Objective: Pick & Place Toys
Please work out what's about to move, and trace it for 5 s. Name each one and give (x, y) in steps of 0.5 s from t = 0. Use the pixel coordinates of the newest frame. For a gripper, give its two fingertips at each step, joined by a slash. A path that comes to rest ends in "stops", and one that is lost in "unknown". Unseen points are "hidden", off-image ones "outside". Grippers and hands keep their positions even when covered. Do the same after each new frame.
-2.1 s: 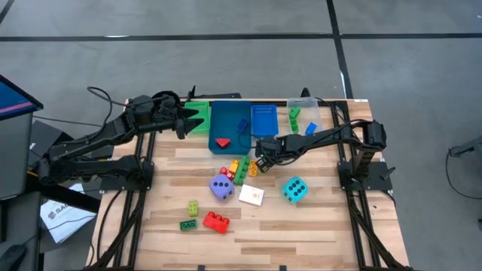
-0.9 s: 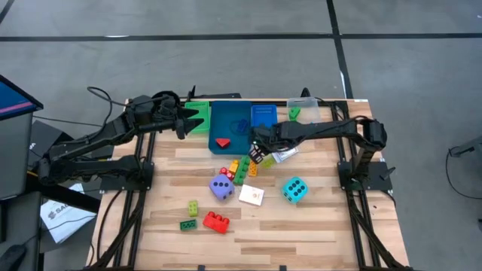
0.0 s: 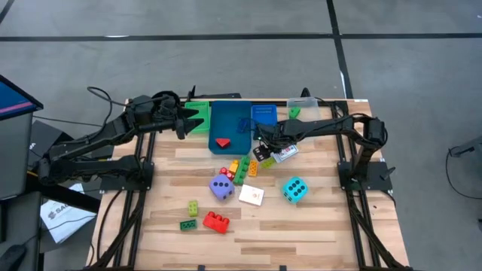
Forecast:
blue playing card box: (285, 153) (285, 153) (285, 153) (285, 153) (285, 153) (282, 152) (274, 146) (261, 131) (252, 119) (242, 128) (245, 138)
robot's left gripper: (199, 112)/(204, 119) (199, 112)/(204, 119) (199, 112)/(204, 119) (199, 112)/(204, 120) (199, 112)/(204, 120) (199, 112)/(204, 120) (198, 111)/(204, 119) (198, 111)/(204, 119) (199, 104)/(204, 114) (211, 114)/(212, 123) (217, 113)/(216, 125)
robot's right gripper: (264, 154)/(274, 149) (264, 153)/(271, 149) (264, 155)/(271, 151) (268, 159)/(273, 155) (275, 157)/(277, 155) (276, 157)/(276, 157) (268, 145)/(268, 145) (270, 123)/(270, 123) (258, 120)/(258, 120) (250, 125)/(250, 125) (248, 139)/(248, 139)

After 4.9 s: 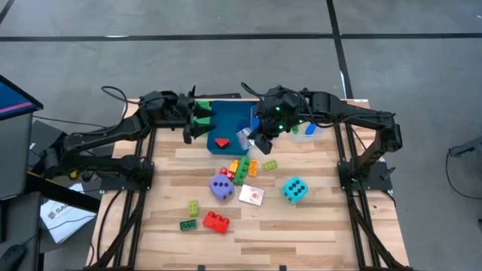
blue playing card box: (246, 138) (241, 141) (239, 144) (242, 147) (242, 150) (240, 154) (238, 157) (238, 159) (239, 160) (238, 164) (238, 165)
robot's left gripper: (217, 114)/(216, 126) (221, 124)/(218, 137) (232, 124)/(228, 139) (240, 139)/(234, 153) (241, 142)/(234, 158) (241, 147)/(234, 162) (245, 149)/(239, 163) (244, 150)/(238, 164) (243, 151)/(239, 162) (241, 155)/(239, 160) (240, 156)/(240, 156)
robot's right gripper: (248, 137)/(248, 137) (246, 139)/(246, 139) (246, 144)/(246, 144) (247, 147)/(247, 147) (247, 150)/(247, 150) (245, 150)/(245, 150) (239, 157)/(239, 157) (241, 155)/(241, 155) stops

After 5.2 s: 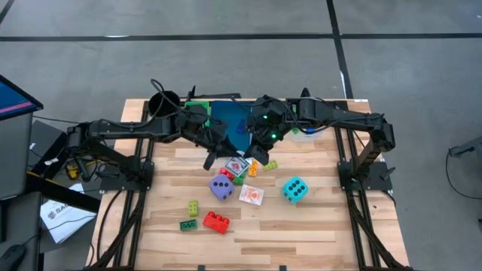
blue playing card box: (238, 165) (239, 160) (226, 135) (210, 115) (196, 104) (194, 106) (197, 113) (199, 117) stops
robot's left gripper: (240, 156)/(240, 156) (240, 152)/(240, 152) (229, 130)/(229, 130) (208, 105)/(208, 105) (194, 94)/(194, 94) (197, 102)/(197, 102) (200, 109)/(200, 109) (200, 112)/(200, 112) (199, 111)/(200, 113) (202, 114)/(205, 118) (202, 118)/(201, 126)
robot's right gripper: (244, 156)/(244, 156) (242, 154)/(245, 149) (251, 136)/(255, 128) (257, 128)/(261, 120) (257, 129)/(260, 121) (257, 129)/(260, 121) (257, 129)/(260, 121) (257, 129)/(260, 121) (257, 129)/(260, 121) (257, 128)/(260, 120) (257, 125)/(261, 118)

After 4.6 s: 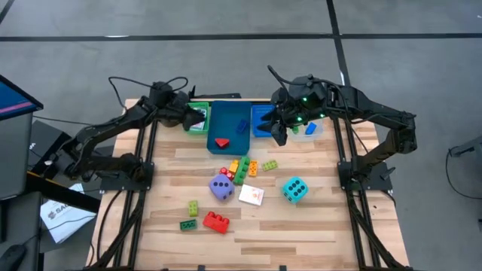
robot's left gripper: (205, 116)/(207, 120) (201, 122)/(199, 131) (200, 164)/(193, 177) (192, 187)/(181, 200) (194, 197)/(182, 207) (202, 201)/(190, 210) (200, 202)/(188, 210) (200, 204)/(187, 212) (198, 208)/(188, 214) stops
robot's right gripper: (257, 128)/(260, 120) (257, 125)/(261, 118) (257, 131)/(260, 123) (257, 141)/(259, 132) (256, 142)/(260, 135) (257, 150)/(260, 142) stops

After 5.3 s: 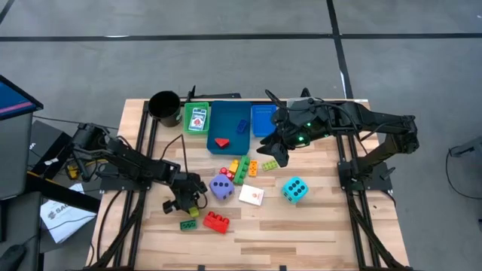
lime green brick: (193, 210) (194, 194) (196, 179) (199, 170) (212, 137) (226, 126) (226, 124) (226, 122) hidden (223, 133) (223, 133)
robot's left gripper: (198, 209)/(191, 212) (205, 193)/(201, 199) (200, 173)/(198, 179) (202, 163)/(201, 171) (213, 132)/(215, 139) (226, 123)/(229, 129) (225, 120)/(229, 124) (224, 119)/(230, 125) (231, 132)/(236, 139) (229, 153)/(227, 162) (212, 187)/(207, 198)
robot's right gripper: (257, 151)/(260, 144) (257, 156)/(260, 148) (257, 156)/(260, 148) (257, 155)/(260, 148) (254, 147)/(258, 139) (254, 142)/(258, 133) (255, 132)/(260, 123) (257, 132)/(262, 123) (260, 136)/(265, 127) (261, 149)/(263, 139) (236, 179)/(237, 168)

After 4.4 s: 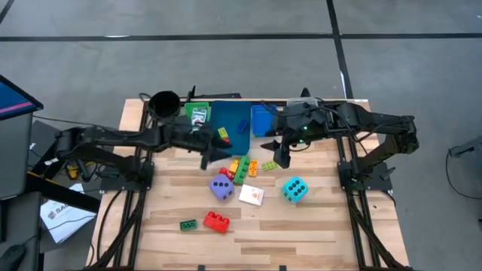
robot's left gripper: (232, 148)/(231, 157) (215, 179)/(212, 189) (193, 210)/(186, 222) (182, 214)/(179, 226) (179, 231)/(176, 242) (184, 229)/(183, 237) (192, 237)/(189, 243) (191, 233)/(189, 239) (190, 233)/(189, 239) (185, 224)/(183, 237) (185, 220)/(184, 238)
robot's right gripper: (261, 146)/(264, 136) (245, 169)/(246, 158) (221, 211)/(224, 200) (227, 211)/(230, 200) (237, 211)/(239, 199) (240, 214)/(242, 202) (245, 216)/(246, 204) (246, 215)/(248, 203) (244, 212)/(246, 200) stops

